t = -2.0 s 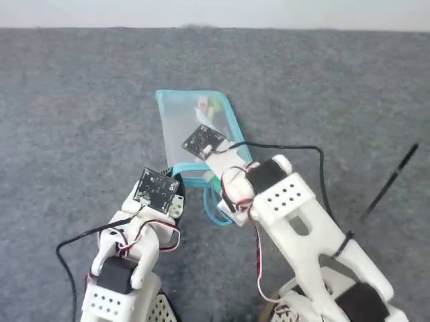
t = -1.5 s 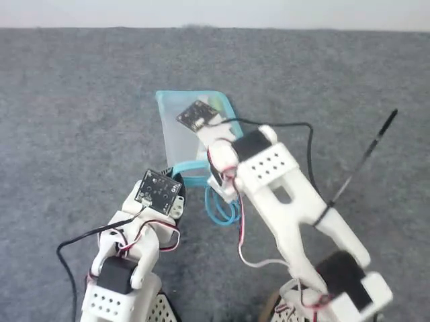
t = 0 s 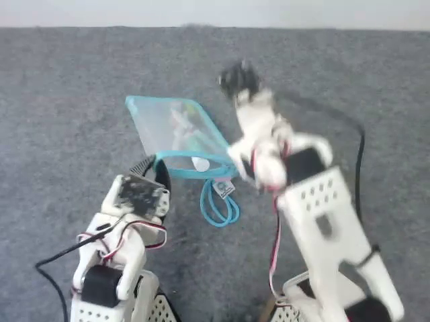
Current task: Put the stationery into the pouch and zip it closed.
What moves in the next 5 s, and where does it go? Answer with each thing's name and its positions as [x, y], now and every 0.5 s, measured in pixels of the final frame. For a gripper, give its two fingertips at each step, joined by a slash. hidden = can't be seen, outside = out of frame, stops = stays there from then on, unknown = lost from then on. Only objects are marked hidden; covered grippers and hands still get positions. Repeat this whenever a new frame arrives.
clear pouch with blue trim: [183, 140] [179, 139] [175, 138] [175, 137] [192, 137] [213, 144] [227, 151] [228, 150] [223, 149] stops
green and white glue stick: [196, 149] [193, 146] [190, 143] [191, 141] [206, 142] [226, 151] [239, 160] [240, 160] [235, 161] stops
left gripper: [155, 155]/[160, 158] [145, 152]/[150, 155] [135, 149]/[140, 151] [132, 148]/[138, 150] [160, 157]/[165, 160] [173, 163]/[178, 166] [176, 165]/[181, 168] [180, 165]/[185, 170] [173, 163]/[177, 168] stops
right gripper: [241, 129]/[259, 122] [227, 137]/[241, 131] [213, 145]/[223, 140] [204, 154]/[212, 149] [217, 167]/[228, 158] [208, 190]/[225, 176] [200, 203]/[223, 184] [227, 215]/[251, 176] [227, 200]/[261, 156] [226, 204]/[260, 164] [225, 209]/[257, 167]

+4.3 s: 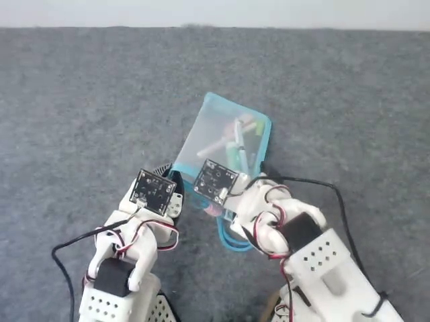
clear pouch with blue trim: [223, 148] [223, 148] [223, 148] [219, 141] [214, 137] [209, 134] [212, 109] [215, 98] [203, 117] [202, 124] [204, 126]
green and white glue stick: [234, 162] [234, 163] [234, 163] [233, 149] [229, 142] [224, 138] [223, 117] [224, 110] [212, 127] [212, 134] [215, 137]
left gripper: [172, 163]/[177, 168] [172, 162]/[177, 167] [172, 162]/[177, 167] [170, 162]/[175, 167] [167, 159]/[172, 162] [164, 155]/[169, 157] [156, 152]/[175, 156] [178, 160]/[210, 175] [187, 164]/[217, 184] [181, 164]/[204, 178] [174, 163]/[187, 170]
right gripper: [226, 201]/[261, 161] [225, 210]/[258, 168] [226, 202]/[258, 163] [227, 175]/[256, 148] [229, 157]/[250, 138] [230, 142]/[243, 131] [230, 125]/[238, 120] [230, 121]/[237, 116] [219, 138]/[226, 133] [218, 146]/[226, 140] [222, 149]/[229, 144]

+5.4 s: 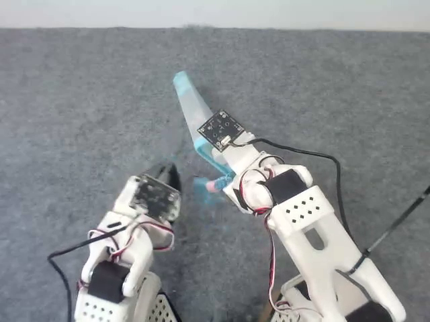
clear pouch with blue trim: [206, 127] [204, 122] [200, 125] [198, 129] [197, 129] [189, 130] [177, 128] [166, 127] [163, 126] [168, 126] [180, 127]
green and white glue stick: [217, 139] [214, 132] [211, 135] [209, 137] [208, 137] [203, 138] [194, 136] [185, 133] [183, 133] [188, 132] [200, 131]
left gripper: [167, 162]/[173, 163] [196, 175]/[224, 197] [188, 164]/[220, 183] [191, 161]/[215, 179] [190, 160]/[198, 167] [172, 155]/[181, 163] [161, 152]/[169, 159] [149, 149]/[158, 155] [147, 149]/[155, 154] [145, 149]/[153, 154] [140, 149]/[148, 153]
right gripper: [224, 152]/[232, 146] [223, 146]/[230, 140] [220, 148]/[227, 142] [214, 153]/[221, 147] [212, 154]/[220, 148] [210, 156]/[220, 148] [201, 166]/[224, 141] [192, 176]/[227, 134] [176, 170]/[209, 123] [172, 161]/[199, 119] [189, 155]/[208, 128]

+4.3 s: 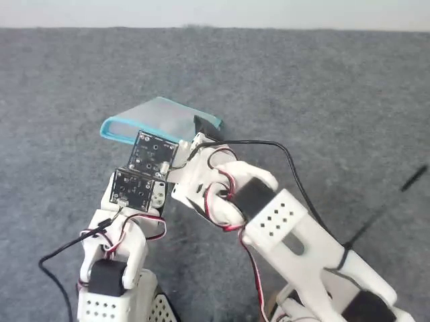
clear pouch with blue trim: [163, 126] [175, 127] [187, 127] [200, 127] [221, 126] [242, 125] [252, 131] [255, 140] [258, 150] [259, 154] [259, 154]
green and white glue stick: [183, 133] [195, 132] [206, 130] [220, 130] [239, 130] [258, 130] [267, 133] [269, 138] [271, 142] stops
left gripper: [147, 149]/[155, 154] [142, 149]/[150, 153] [137, 149]/[145, 152] [134, 150]/[144, 152] [144, 152]/[157, 154] [153, 154]/[169, 157] [153, 154]/[171, 156] [147, 153]/[165, 154] [141, 151]/[159, 152] [138, 151]/[157, 152] [140, 154]/[158, 155]
right gripper: [165, 164]/[195, 115] [183, 157]/[204, 124] [200, 151]/[214, 133] [218, 146]/[225, 141] [238, 147]/[246, 142] [258, 149]/[266, 144] [267, 153]/[277, 148] [269, 160]/[281, 154] [271, 166]/[286, 159] [272, 188]/[312, 162] [294, 191]/[343, 173]

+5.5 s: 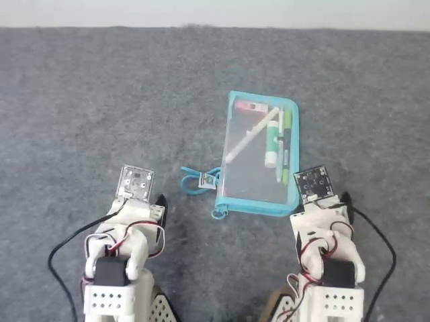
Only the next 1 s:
right gripper: [300, 203]/[346, 191] [308, 205]/[327, 200] [311, 206]/[319, 204]

